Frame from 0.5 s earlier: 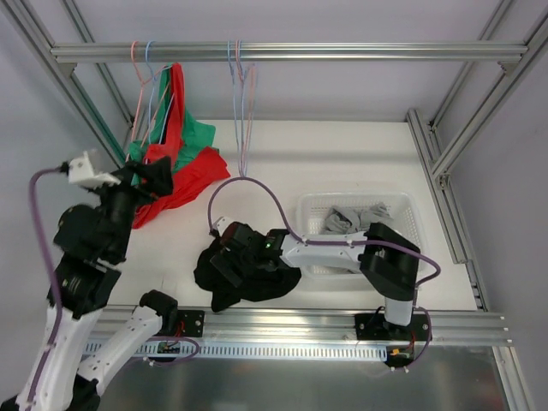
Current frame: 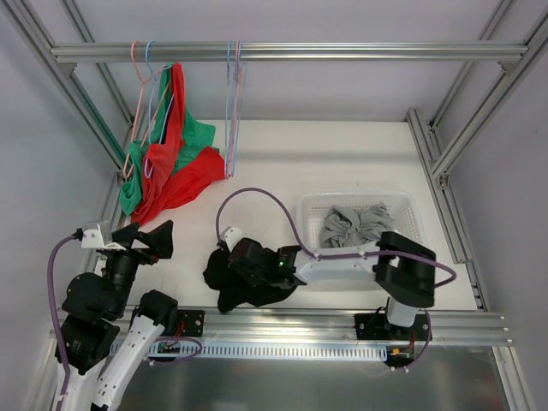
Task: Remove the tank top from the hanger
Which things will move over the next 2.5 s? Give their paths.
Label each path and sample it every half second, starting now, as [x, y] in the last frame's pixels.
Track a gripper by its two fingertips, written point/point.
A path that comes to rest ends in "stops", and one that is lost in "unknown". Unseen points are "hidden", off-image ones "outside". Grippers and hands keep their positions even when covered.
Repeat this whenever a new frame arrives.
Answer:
black tank top: [247, 277] [292, 260] [336, 244] [345, 235] stops
robot's left gripper: [137, 221]/[169, 220] [138, 222]/[170, 221] [140, 222]/[172, 222] [142, 221]/[174, 220] [149, 213]/[181, 207] [152, 219]/[185, 220]
robot's right gripper: [244, 271]/[245, 270] [297, 206]/[300, 204] [350, 212]/[354, 211] [341, 231]/[347, 231] [349, 200]/[381, 204] [406, 222]/[446, 224]

